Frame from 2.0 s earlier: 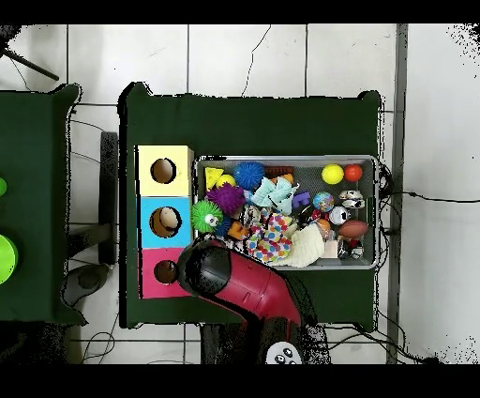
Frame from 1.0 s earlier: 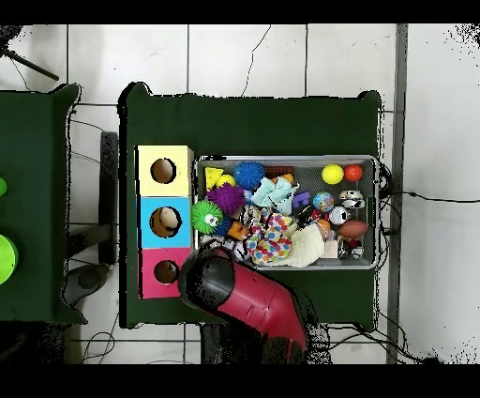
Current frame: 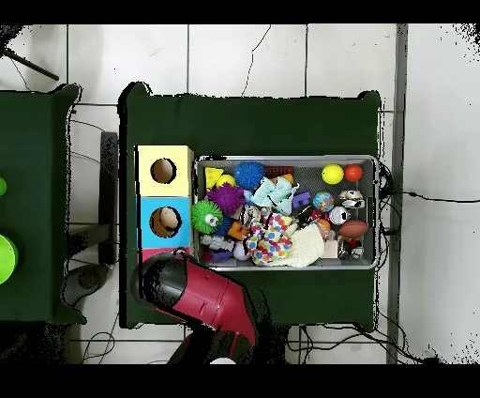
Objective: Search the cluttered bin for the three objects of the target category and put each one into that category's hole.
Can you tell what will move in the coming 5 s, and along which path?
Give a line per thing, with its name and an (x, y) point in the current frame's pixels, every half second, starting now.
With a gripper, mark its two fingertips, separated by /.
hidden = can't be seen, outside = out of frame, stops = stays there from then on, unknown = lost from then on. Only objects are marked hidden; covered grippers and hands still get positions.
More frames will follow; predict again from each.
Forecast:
gripper: (196, 265)/(196, 265) (199, 260)/(199, 261) (192, 260)/(193, 260) (180, 255)/(180, 256) (180, 251)/(180, 252) (183, 252)/(183, 252) (180, 256)/(180, 256) (173, 262)/(173, 262) (178, 270)/(178, 270) (187, 270)/(187, 270) (185, 270)/(185, 270)

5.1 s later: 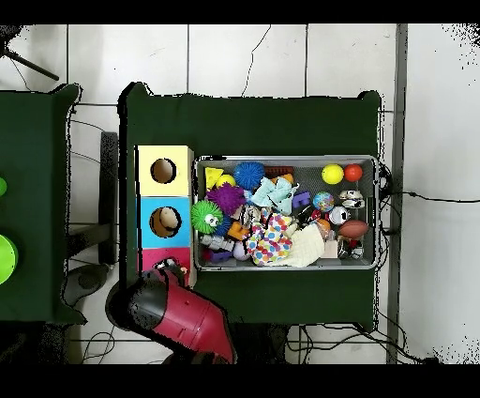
gripper: (184, 270)/(185, 270) (179, 272)/(179, 272) (178, 270)/(178, 270) (177, 270)/(177, 270) (176, 270)/(177, 270) (174, 273)/(174, 273) (179, 268)/(179, 268) stops

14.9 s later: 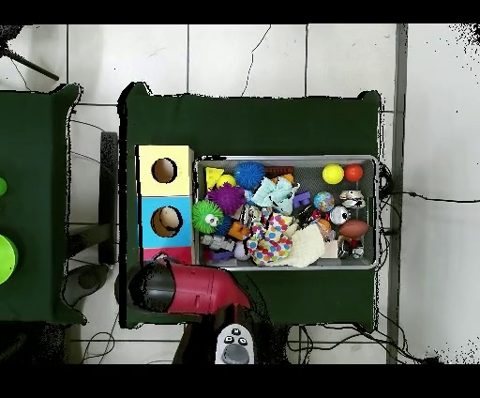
gripper: (175, 263)/(181, 269) (180, 265)/(188, 272) (194, 264)/(205, 275) (202, 264)/(213, 275) (203, 257)/(215, 268) (204, 256)/(215, 267) (208, 265)/(208, 265) (203, 271)/(203, 271) (192, 270)/(192, 270) (186, 257)/(186, 257) (181, 250)/(181, 250)

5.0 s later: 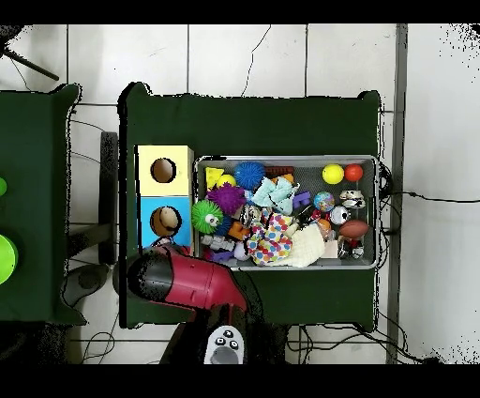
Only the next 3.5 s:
gripper: (181, 250)/(181, 250) (179, 250)/(179, 250) (170, 265)/(170, 265) (170, 275)/(170, 275) (170, 280)/(170, 280) (171, 285)/(171, 285) (179, 284)/(179, 284) (178, 285)/(178, 285)

